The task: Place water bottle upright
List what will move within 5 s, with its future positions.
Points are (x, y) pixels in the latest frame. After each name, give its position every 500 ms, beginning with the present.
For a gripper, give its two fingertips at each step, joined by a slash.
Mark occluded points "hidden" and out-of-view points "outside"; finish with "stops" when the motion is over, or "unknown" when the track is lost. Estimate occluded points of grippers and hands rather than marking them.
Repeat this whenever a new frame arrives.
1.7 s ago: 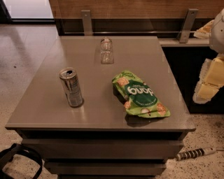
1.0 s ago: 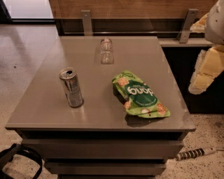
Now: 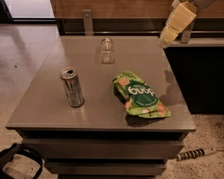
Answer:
robot gripper: (162, 46)/(173, 5) (142, 42)/(165, 8) (122, 37)/(156, 12) (108, 35)/(150, 15) (105, 35)/(148, 20) (103, 36)/(145, 24) (101, 34)/(143, 27) (98, 33)/(141, 28) (95, 34)/(138, 30) (92, 38)/(134, 34) (89, 42)/(130, 37)

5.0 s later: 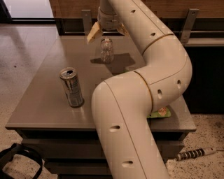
robot gripper: (89, 42)/(130, 37) (88, 44)/(128, 39) (88, 46)/(126, 41) (86, 46)/(125, 40) (84, 46)/(124, 40) (84, 48)/(124, 43) (84, 49)/(125, 46) (87, 53)/(124, 49) (93, 55)/(118, 51) (97, 56)/(112, 53) (97, 56)/(112, 53)

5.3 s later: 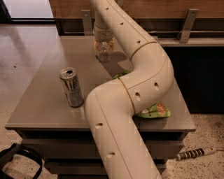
clear plastic water bottle: (104, 49) (108, 43) (112, 37) (118, 31) (122, 28) (123, 27) (124, 26) (123, 25) (118, 25) (117, 25) (114, 23)
robot gripper: (97, 56)/(112, 53) (101, 49)/(116, 46) (105, 43)/(120, 40) (111, 37)/(125, 34) (116, 34)/(126, 30) (117, 34)/(125, 29) (118, 34)/(126, 28) (117, 34)/(124, 28) (114, 35)/(120, 28) (113, 35)/(119, 28) (111, 34)/(117, 26)

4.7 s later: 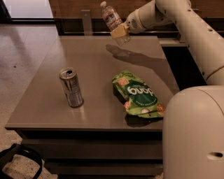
clear plastic water bottle: (115, 24) (113, 22) (114, 22) (117, 25) (118, 28) (118, 30) (114, 29) (110, 28) (108, 29) (107, 31) (106, 35)
robot gripper: (112, 35)/(118, 27) (111, 34)/(116, 26) (112, 34)/(117, 25) (114, 37)/(119, 27) (115, 41)/(120, 30) (115, 43)/(119, 32) (111, 42)/(115, 32) (107, 42)/(111, 31) (105, 42)/(109, 32) (103, 44)/(107, 34) (101, 47)/(106, 38)

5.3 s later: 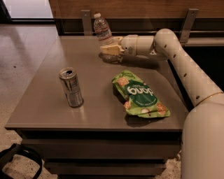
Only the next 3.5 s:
clear plastic water bottle: (105, 37) (107, 39) (109, 40) (110, 42) stops
robot gripper: (101, 49)/(106, 40) (102, 51)/(107, 41) (103, 53)/(108, 43) (104, 54)/(108, 44) (103, 54)/(108, 44) (103, 53)/(108, 44) (103, 53)/(108, 44) (102, 56)/(109, 44)

